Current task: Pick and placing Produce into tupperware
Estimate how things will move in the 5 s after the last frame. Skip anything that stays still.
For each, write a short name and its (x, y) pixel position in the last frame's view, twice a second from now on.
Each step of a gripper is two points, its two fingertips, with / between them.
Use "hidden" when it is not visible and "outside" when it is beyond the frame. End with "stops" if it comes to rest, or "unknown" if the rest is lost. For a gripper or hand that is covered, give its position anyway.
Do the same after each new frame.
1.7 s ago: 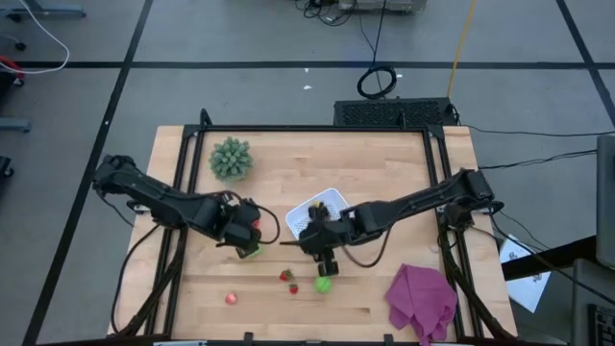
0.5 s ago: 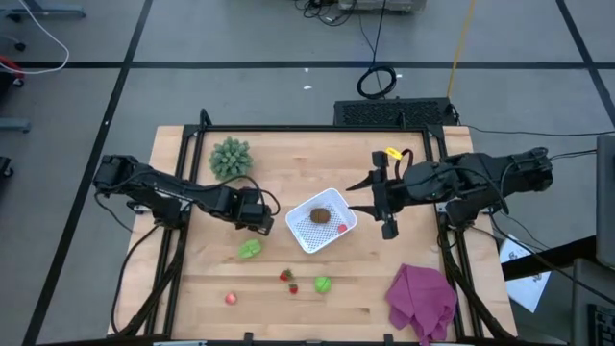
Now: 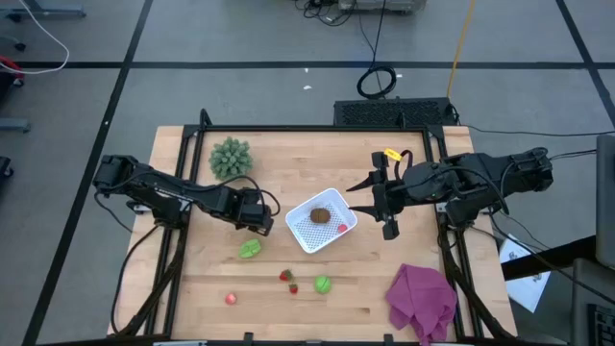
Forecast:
robot's left gripper: (249, 219)/(257, 222) (248, 219)/(261, 224) (248, 222)/(261, 226) (251, 221)/(264, 226) (253, 218)/(266, 223) (253, 218)/(266, 223) (254, 218)/(264, 222) (256, 218)/(264, 221) (256, 217)/(264, 220) (275, 210)/(283, 214) (305, 209)/(312, 215)

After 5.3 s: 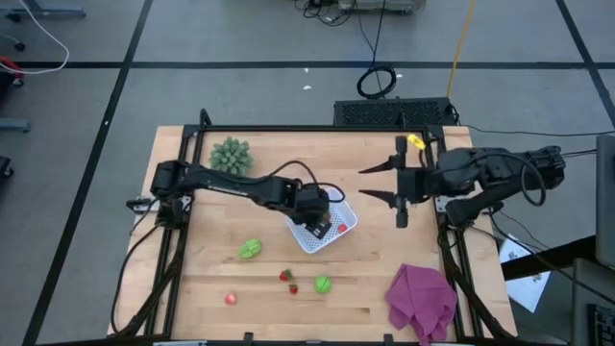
robot's left gripper: (310, 218)/(318, 223) (309, 225)/(316, 230) (309, 227)/(317, 232) (310, 224)/(318, 229) (311, 222)/(318, 227) (314, 222)/(322, 228) (314, 223)/(322, 229) (315, 222)/(325, 229) (323, 215)/(329, 221) (288, 249)/(292, 256) (256, 246)/(260, 251)

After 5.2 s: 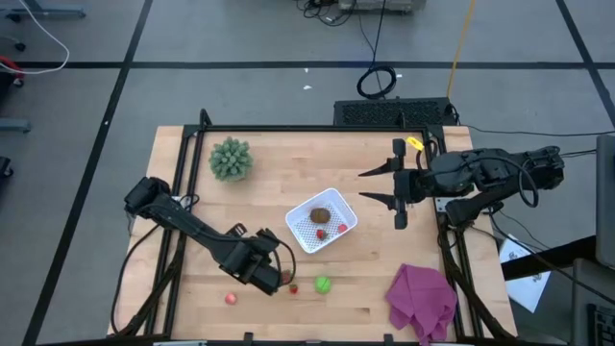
robot's left gripper: (258, 248)/(262, 253) (248, 248)/(255, 257) (232, 247)/(245, 261) (240, 248)/(252, 265) (244, 244)/(256, 260) (247, 247)/(257, 262) (253, 249)/(262, 262) (255, 248)/(262, 258) stops

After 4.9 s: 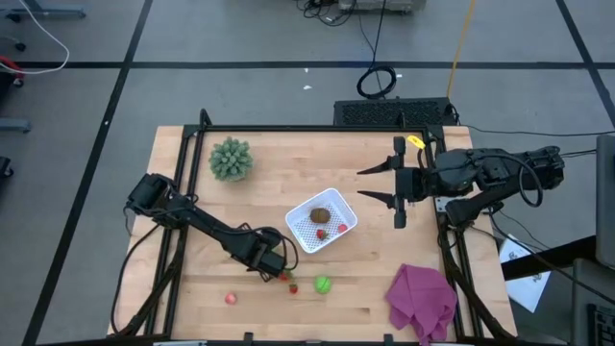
green star fruit: hidden hidden hidden hidden hidden hidden hidden hidden (315, 207) (311, 220) (310, 225)
robot's left gripper: (256, 244)/(266, 259) (263, 240)/(275, 258) (263, 243)/(272, 257) (264, 244)/(272, 255) (266, 244)/(274, 256) (267, 240)/(274, 254) (278, 223)/(286, 238) (299, 201)/(307, 215) (309, 206)/(316, 219) (308, 219)/(315, 231) (307, 221)/(315, 233)
robot's right gripper: (358, 191)/(358, 175) (358, 191)/(358, 175) (358, 191)/(358, 175) (358, 191)/(358, 175) (358, 191)/(358, 175) (358, 191)/(357, 175) (358, 191)/(358, 175) (358, 179)/(360, 164) (358, 168)/(360, 152) (358, 160)/(361, 145) (359, 162)/(362, 147)

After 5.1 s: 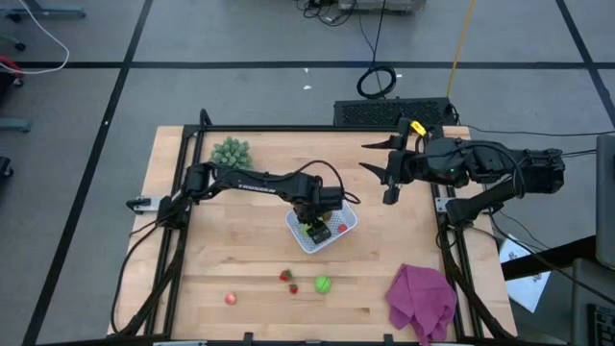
robot's left gripper: (308, 222)/(315, 233) (307, 219)/(314, 230) (307, 218)/(314, 231) (305, 216)/(315, 233) (308, 214)/(319, 231) (299, 216)/(312, 233) (282, 243)/(294, 263) (269, 268)/(285, 288) (253, 286)/(269, 304) (238, 297)/(256, 313) (222, 291)/(242, 305)
robot's right gripper: (359, 162)/(362, 147) (360, 163)/(363, 149) (360, 164)/(363, 149) (360, 164)/(363, 149) (359, 166)/(361, 152) (359, 166)/(361, 152) (368, 162)/(371, 147) (367, 164)/(371, 150) (369, 169)/(372, 155) (373, 193)/(374, 180) (371, 193)/(372, 180)

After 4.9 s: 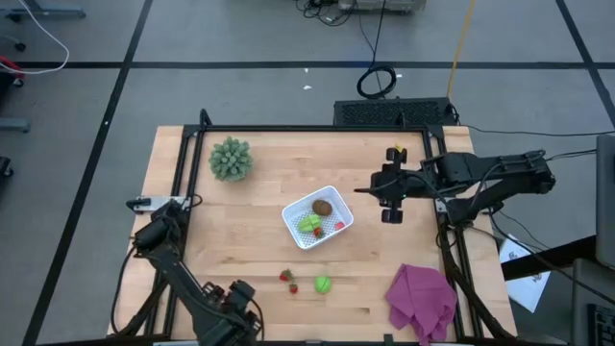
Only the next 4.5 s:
robot's left gripper: (223, 296)/(242, 311) (227, 288)/(245, 299) (224, 289)/(242, 298) (220, 291)/(239, 299) (222, 290)/(237, 297) (226, 292)/(234, 296) (229, 292)/(236, 295) (254, 266)/(261, 270) (282, 221)/(288, 226) (307, 199)/(311, 205)
robot's right gripper: (371, 193)/(372, 180) (371, 193)/(372, 180) (367, 193)/(368, 180) (366, 192)/(367, 180) (366, 192)/(367, 180) (366, 192)/(367, 180) (366, 192)/(367, 180) (366, 192)/(367, 180) (365, 192)/(365, 179) (354, 159)/(358, 146)

